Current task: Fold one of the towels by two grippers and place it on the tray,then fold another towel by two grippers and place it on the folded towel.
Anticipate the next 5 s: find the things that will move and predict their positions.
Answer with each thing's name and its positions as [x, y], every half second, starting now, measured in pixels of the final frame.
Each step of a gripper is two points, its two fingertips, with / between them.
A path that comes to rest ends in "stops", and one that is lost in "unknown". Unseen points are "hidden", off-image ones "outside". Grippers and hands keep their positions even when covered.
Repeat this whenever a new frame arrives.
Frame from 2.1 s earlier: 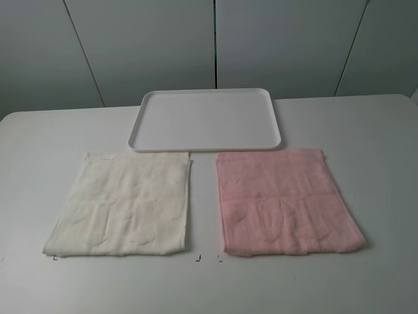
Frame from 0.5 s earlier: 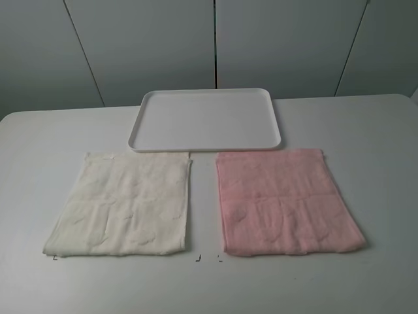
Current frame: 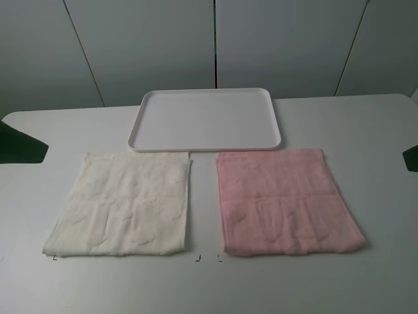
left gripper: [44, 150]/[43, 160] [115, 171]/[118, 182] [152, 194]/[153, 212] [189, 218]/[189, 243] [227, 241]/[225, 273] [228, 241]/[226, 273] stops
right gripper: [409, 170]/[403, 154] [390, 176]/[384, 161] [396, 195]/[391, 165] [402, 215]/[398, 169] [409, 234]/[405, 173] [410, 263]/[403, 204] [411, 292]/[400, 235] [398, 293]/[388, 240] [382, 287]/[371, 238] [372, 284]/[360, 238] [374, 283]/[359, 240]

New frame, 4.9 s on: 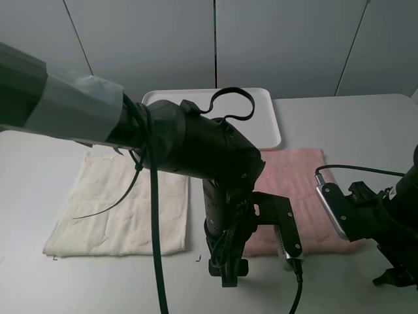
pink towel: [286, 202] [288, 204] [291, 207] [290, 206] [289, 205] [292, 207] [295, 203] [294, 186] [293, 177] [290, 176] [290, 176]
left gripper: [230, 242]/[229, 272] [230, 242]/[229, 272] [230, 244]/[229, 270] [230, 247]/[229, 257] [232, 242]/[231, 246] [233, 236]/[233, 239] [232, 217]/[233, 220] [225, 185]/[227, 188] [225, 175]/[229, 178] [211, 160]/[233, 173] [203, 157]/[236, 169]
right gripper: [373, 283]/[358, 239] [377, 283]/[360, 243] [359, 255]/[356, 244] [353, 241]/[351, 237] [348, 232]/[346, 228] [349, 232]/[348, 227] [350, 223]/[351, 218] [343, 194]/[346, 190] [342, 174]/[345, 171] [324, 163]/[343, 162] [329, 161]/[366, 160]

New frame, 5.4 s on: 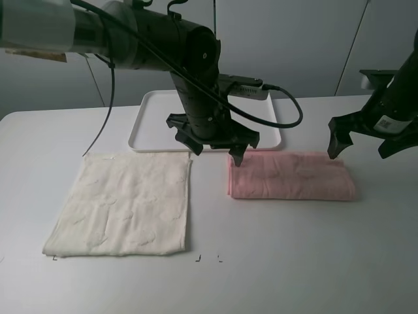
pink towel: [290, 176] [290, 176] [290, 176] [290, 176] [290, 176] [290, 176] [290, 176] [288, 176] [287, 181] [278, 175] [267, 174]
left gripper: [198, 155]/[238, 166] [198, 172]/[236, 181] [197, 178]/[235, 187] stops
right gripper: [332, 159]/[383, 158] [334, 169]/[383, 170] [330, 179]/[379, 180] [323, 183]/[369, 185] [320, 183]/[357, 184] [322, 181]/[351, 181] [323, 181]/[349, 181] [325, 182]/[336, 176] [325, 190]/[335, 184] [306, 163]/[314, 160] [283, 156]/[292, 154]

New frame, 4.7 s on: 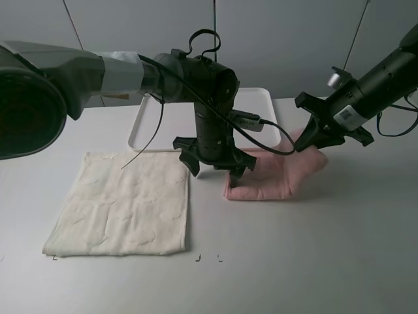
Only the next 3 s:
pink towel: [274, 172] [261, 175] [254, 175] [252, 175] stops
left gripper: [195, 176]/[233, 187] [194, 176]/[231, 187] [191, 175]/[229, 185] [190, 165]/[228, 174] [192, 132]/[229, 140] [181, 125]/[217, 134] [182, 125]/[217, 136]
right gripper: [297, 150]/[305, 149] [271, 158]/[279, 158] [255, 161]/[263, 163] [251, 158]/[260, 163] [241, 142]/[256, 159] [244, 139]/[259, 159] [271, 146]/[289, 166]

